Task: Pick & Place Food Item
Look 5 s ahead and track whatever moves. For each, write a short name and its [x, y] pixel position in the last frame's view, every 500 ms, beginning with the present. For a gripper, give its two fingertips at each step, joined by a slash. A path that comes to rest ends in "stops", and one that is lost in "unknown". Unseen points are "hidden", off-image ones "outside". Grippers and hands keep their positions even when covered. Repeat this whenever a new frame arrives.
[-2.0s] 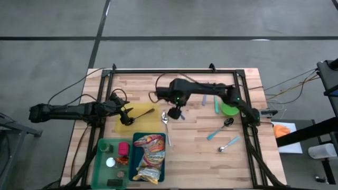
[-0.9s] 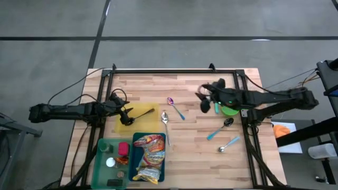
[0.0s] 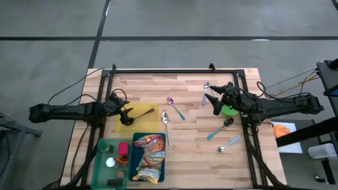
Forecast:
robot's left gripper: [130, 103]/[133, 108] [130, 103]/[133, 108] [130, 103]/[133, 108] [131, 102]/[134, 108] [134, 94]/[137, 99] [135, 92]/[138, 98] [152, 93]/[155, 100] [172, 103]/[172, 111] [177, 103]/[177, 110] stops

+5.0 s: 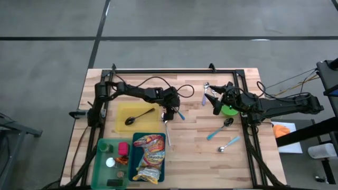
iridescent spoon: [176, 108] [176, 108] [176, 109] [176, 106] [176, 100] [157, 103] [144, 112] [139, 117] [138, 120] stops
robot's left gripper: [176, 106]/[176, 112] [176, 108]/[176, 110] [176, 109]/[176, 109] [177, 106]/[177, 106] [175, 100]/[175, 100] [156, 102]/[156, 102] [143, 111]/[143, 111] [138, 117]/[138, 117] [138, 118]/[138, 119] [138, 116]/[141, 122] [142, 108]/[146, 114]

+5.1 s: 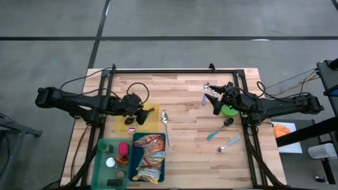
large silver spoon: [166, 128] [166, 128] [166, 128] [166, 128] [166, 128] [166, 128] [166, 128] [169, 128] [172, 128] [172, 127] [173, 124]
robot's left gripper: [143, 106]/[148, 111] [149, 109]/[155, 112] [162, 113]/[170, 114] [165, 124]/[173, 124] [164, 127]/[172, 127] [165, 129]/[172, 129] [165, 128]/[172, 128] [170, 127]/[175, 127] [171, 126]/[174, 127] [172, 125]/[172, 125] [172, 123]/[172, 123]

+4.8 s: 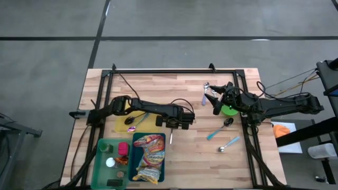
large silver spoon: [172, 127] [173, 119] [160, 110] [146, 109] [142, 113] [142, 118] [143, 121] stops
robot's left gripper: [172, 125]/[172, 125] [174, 117]/[174, 117] [161, 105]/[161, 105] [147, 103]/[147, 103] [139, 112]/[140, 112] [140, 119]/[140, 119] [139, 118]/[143, 121] [141, 116]/[146, 120] [162, 99]/[166, 105] [170, 102]/[170, 109] [144, 102]/[145, 109]

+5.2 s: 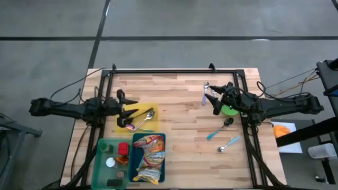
robot's left gripper: [139, 103]/[139, 110] [133, 103]/[133, 110] [136, 108]/[136, 115] stops
robot's right gripper: [205, 94]/[209, 87] [205, 94]/[209, 87] [205, 94]/[209, 87] [205, 94]/[209, 87] [205, 94]/[209, 87] [205, 90]/[211, 86] [206, 86]/[214, 85] [200, 88]/[208, 88] [199, 92]/[208, 93] [199, 93]/[207, 94] [202, 93]/[206, 93]

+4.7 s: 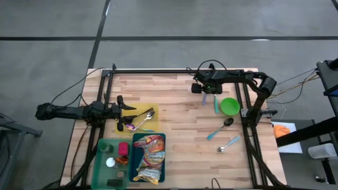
purple-handled spoon: [205, 94] [205, 94] [204, 94] [200, 93] [190, 94] [177, 99] [176, 113] [178, 121] stops
robot's right gripper: [200, 93]/[207, 93] [203, 93]/[204, 93] [203, 92]/[203, 92] [199, 90]/[199, 90] [189, 89]/[189, 89] [175, 97]/[175, 97] [166, 101]/[166, 101] [165, 103]/[165, 103] [170, 104]/[170, 104] [177, 107]/[177, 106] [177, 110]/[182, 109]

